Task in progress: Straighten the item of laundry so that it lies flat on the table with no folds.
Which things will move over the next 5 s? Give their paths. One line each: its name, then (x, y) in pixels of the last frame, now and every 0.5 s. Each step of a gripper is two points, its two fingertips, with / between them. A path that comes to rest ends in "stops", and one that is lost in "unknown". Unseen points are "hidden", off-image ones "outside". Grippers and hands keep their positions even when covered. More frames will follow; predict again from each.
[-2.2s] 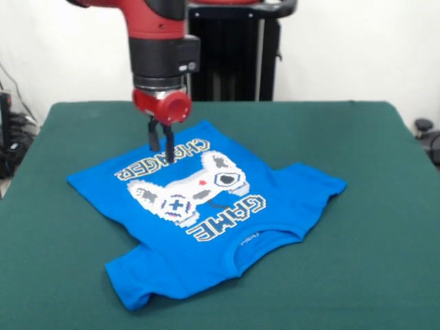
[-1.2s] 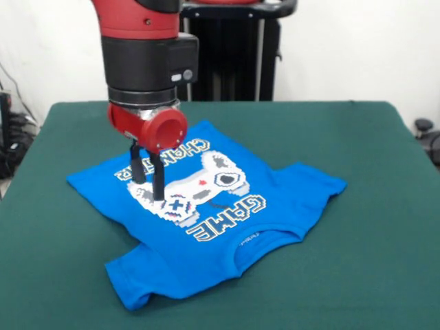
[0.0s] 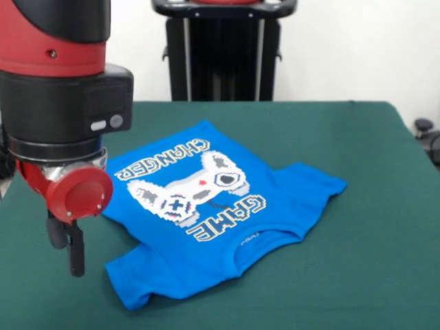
gripper: (72, 276)/(59, 255) (81, 281)/(68, 260) (81, 281)/(68, 260) (81, 281)/(68, 260) (81, 281)/(68, 260) (84, 278)/(70, 257) (89, 263)/(75, 243) (92, 266)/(78, 247) (96, 282)/(82, 263) (100, 288)/(87, 269) (128, 288)/(114, 270)

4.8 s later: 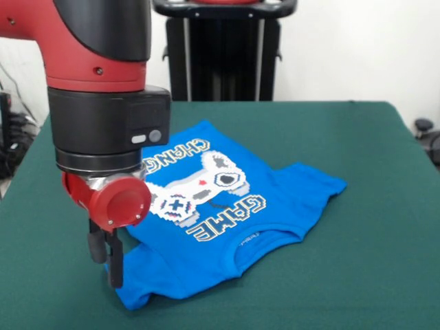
gripper: (112, 288)/(99, 269) (151, 290)/(135, 271) (173, 292)/(156, 274) (175, 304)/(158, 286) (199, 329)/(182, 310) outside/(183, 316) (187, 322)/(170, 304) (169, 312)/(152, 294) (140, 311)/(126, 293) (117, 315)/(105, 296) (118, 322)/(107, 303)

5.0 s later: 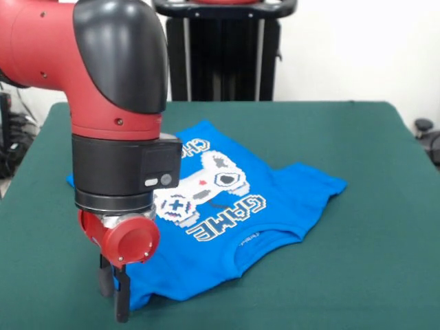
gripper: (118, 322)/(107, 303) (133, 312)/(121, 294) (140, 304)/(128, 287) (130, 312)/(120, 295) (128, 322)/(119, 305) (127, 324)/(119, 307) (126, 325)/(117, 309) (131, 307)/(121, 292) (135, 286)/(124, 272) (145, 284)/(132, 270) (154, 280)/(142, 266)

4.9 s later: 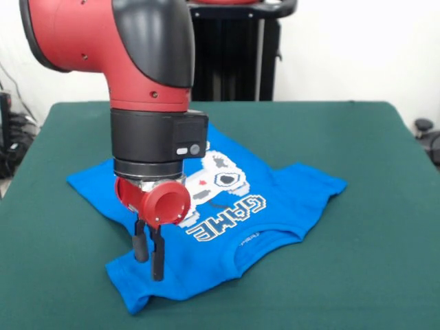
gripper: (154, 280)/(141, 267) (152, 280)/(141, 266) (163, 290)/(152, 276) (163, 293)/(152, 280) (172, 299)/(160, 285) (182, 319)/(168, 304) outside/(165, 322) outside/(160, 329) outside/(160, 329) outside/(156, 322) (144, 301)/(133, 287)

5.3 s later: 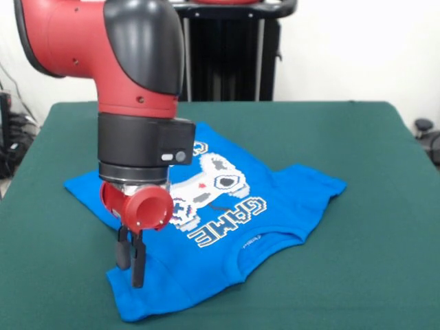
gripper: (133, 286)/(122, 273) (139, 286)/(127, 273) (140, 287)/(128, 273) (143, 288)/(131, 275) (156, 294)/(145, 280) (162, 297)/(150, 283) (156, 305)/(145, 290) (140, 326)/(129, 310) (139, 326)/(129, 311) (140, 324)/(130, 309) (146, 288)/(134, 273)

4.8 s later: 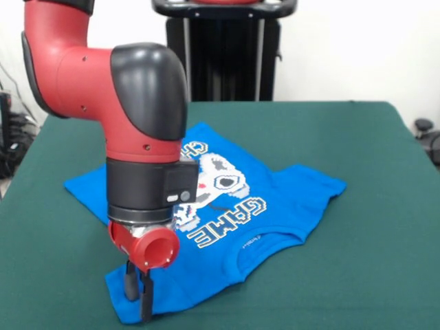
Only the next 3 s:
gripper: (142, 320)/(131, 304) (142, 272)/(130, 258) (116, 243)/(104, 231) (114, 241)/(102, 229) (98, 236)/(86, 223) (66, 226)/(55, 214) (50, 210)/(37, 199)

